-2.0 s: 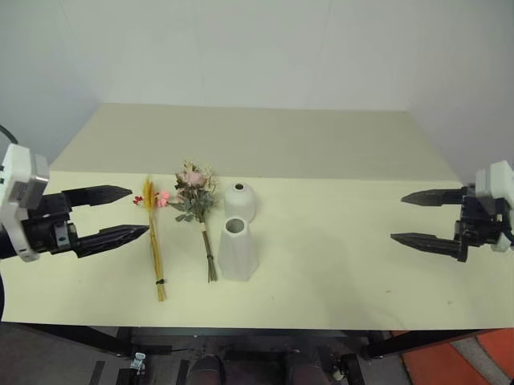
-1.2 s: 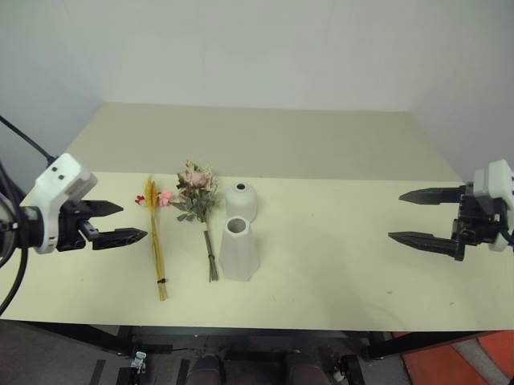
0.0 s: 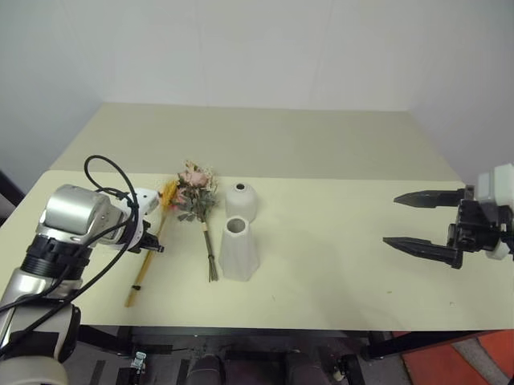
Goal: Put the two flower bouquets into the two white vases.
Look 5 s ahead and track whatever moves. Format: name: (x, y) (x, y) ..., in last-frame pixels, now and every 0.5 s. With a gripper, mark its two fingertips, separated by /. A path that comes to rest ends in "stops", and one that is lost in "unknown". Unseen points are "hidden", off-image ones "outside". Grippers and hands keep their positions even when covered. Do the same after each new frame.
yellow wheat bouquet with pink flowers: (158, 231) (115, 213) (165, 80) (233, 66) (255, 74) (264, 73) (266, 72) (264, 71) (261, 70) (262, 73) (263, 78)
left gripper: (150, 237)/(155, 241) (106, 225)/(111, 227) (169, 128)/(172, 131) (237, 107)/(239, 110) (254, 119)/(256, 123) (262, 119)/(263, 123) (263, 119)/(265, 122) (262, 118)/(263, 121) (260, 117)/(262, 120) (259, 119)/(261, 122) (259, 123)/(260, 126)
right gripper: (394, 201)/(382, 239) (394, 203)/(383, 241) (387, 199)/(376, 237) (383, 196)/(369, 234) (386, 194)/(371, 233) stops

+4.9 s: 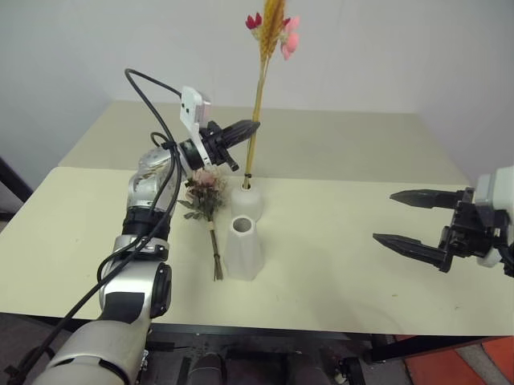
yellow wheat bouquet with pink flowers: (263, 76) (264, 85) (266, 94) (265, 106) (258, 121) (253, 125) stops
pink rose bouquet with greenery: (202, 209) (202, 209) (202, 209) (202, 209) (202, 209) (202, 209) (202, 209) (200, 207) (207, 182) (231, 129) (255, 75)
left gripper: (259, 121)/(260, 124) (259, 128)/(261, 131) (259, 135)/(261, 138) (259, 143)/(260, 146) (252, 154)/(257, 158) (210, 179)/(223, 193) (197, 208)/(212, 223) (199, 220)/(208, 227) (198, 203)/(202, 206) (229, 167)/(233, 171) (260, 131)/(263, 135)
right gripper: (390, 197)/(373, 235) (390, 197)/(373, 235) (390, 197)/(373, 235) (390, 197)/(373, 235) (390, 194)/(372, 233) (386, 196)/(369, 234) (380, 199)/(368, 240) (380, 200)/(371, 243) (381, 201)/(372, 244) (378, 201)/(368, 243) (374, 201)/(365, 243)

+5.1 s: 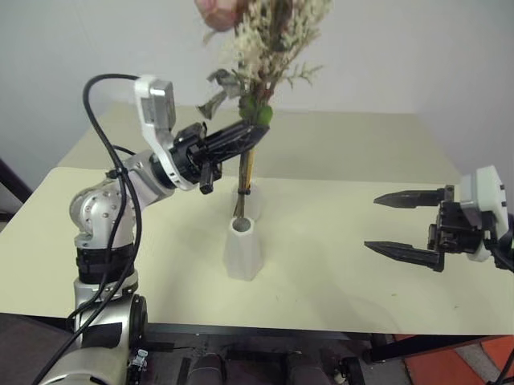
pink rose bouquet with greenery: (260, 64) (269, 76) (274, 80) (274, 79) (273, 75) (272, 78) (272, 78) (267, 71) (263, 79) (267, 94) (271, 104)
left gripper: (266, 124)/(269, 128) (272, 136)/(275, 139) (278, 139)/(281, 142) (279, 139)/(282, 142) (279, 135)/(283, 138) (278, 137)/(281, 140) (278, 138)/(281, 141) (274, 132)/(277, 135) (270, 141)/(274, 144) (270, 153)/(273, 156) (270, 164)/(274, 167)
right gripper: (373, 201)/(364, 243) (375, 200)/(365, 242) (378, 198)/(367, 239) (375, 195)/(364, 237) (371, 194)/(360, 236) (373, 192)/(361, 233) (368, 189)/(357, 231) (366, 188)/(357, 230) stops

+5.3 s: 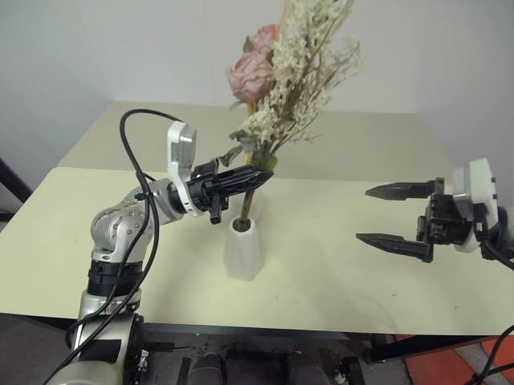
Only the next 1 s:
pink rose bouquet with greenery: (274, 111) (262, 134) (256, 146)
left gripper: (270, 170)/(274, 173) (239, 184)/(246, 199) (200, 192)/(210, 217)

